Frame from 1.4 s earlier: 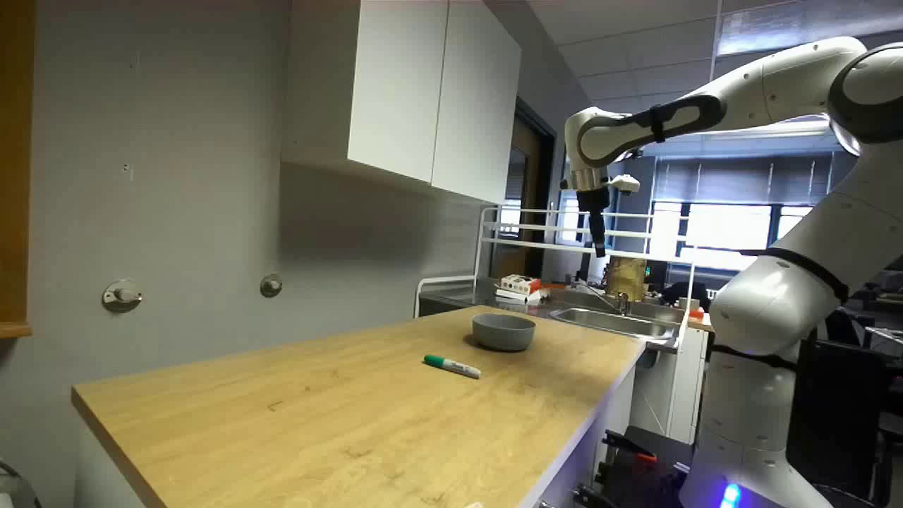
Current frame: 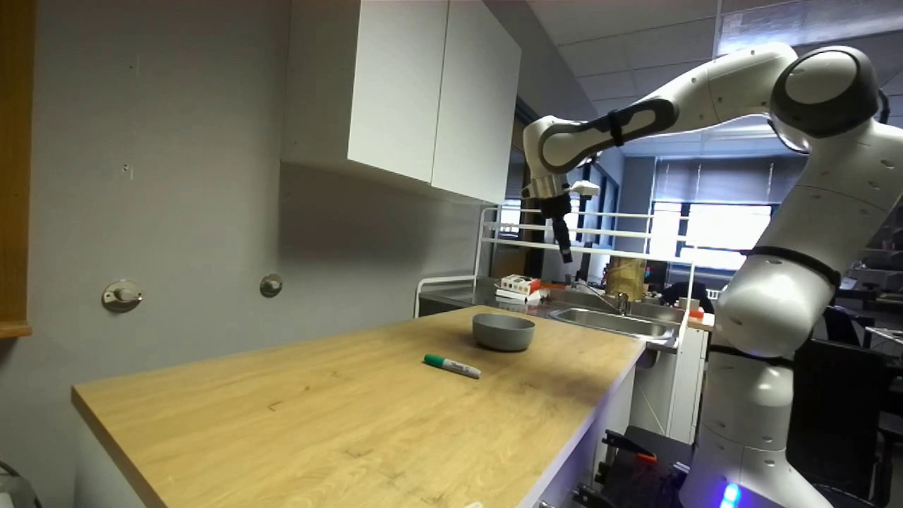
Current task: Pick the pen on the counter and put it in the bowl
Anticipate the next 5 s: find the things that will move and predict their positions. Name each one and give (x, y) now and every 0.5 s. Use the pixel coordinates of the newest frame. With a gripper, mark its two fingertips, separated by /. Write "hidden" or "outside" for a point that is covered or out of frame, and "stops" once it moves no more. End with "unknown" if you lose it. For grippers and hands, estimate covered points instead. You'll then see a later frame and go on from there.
gripper: (565, 252)/(568, 261) (510, 254)/(511, 261) (482, 266)/(476, 266) (461, 287)/(448, 282) (439, 313)/(421, 309) (447, 340)/(425, 338) (459, 352)/(437, 351) (461, 355)/(443, 354) (473, 350)/(451, 354) (471, 350)/(450, 355) (469, 355)/(449, 361)

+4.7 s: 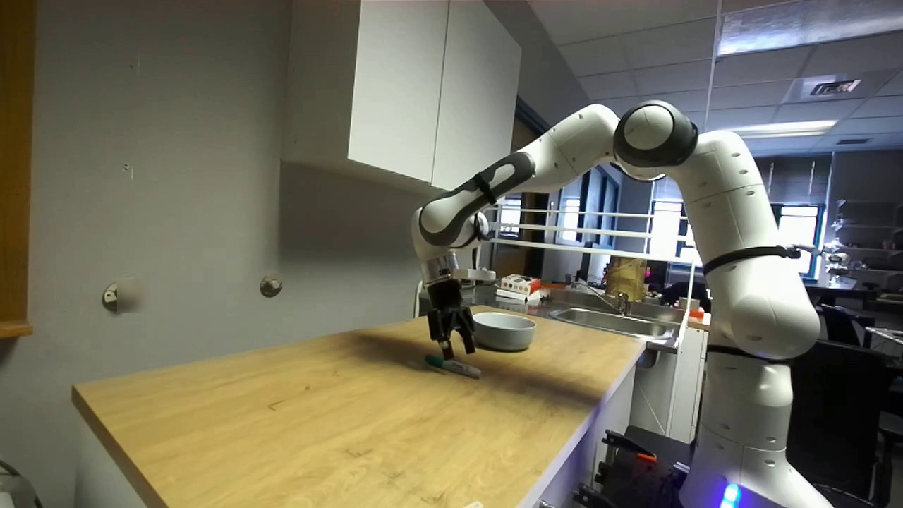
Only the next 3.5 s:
green and white marker pen: (451, 367) (452, 367) (457, 364) (459, 344) (464, 314) (484, 293) (499, 302) hidden
gripper: (469, 351)/(450, 357) (468, 358)/(450, 364) (464, 363)/(458, 365) (462, 359)/(458, 360) (468, 310)/(464, 311) (484, 290)/(480, 290) (500, 301)/(495, 301) (510, 309)/(498, 310)

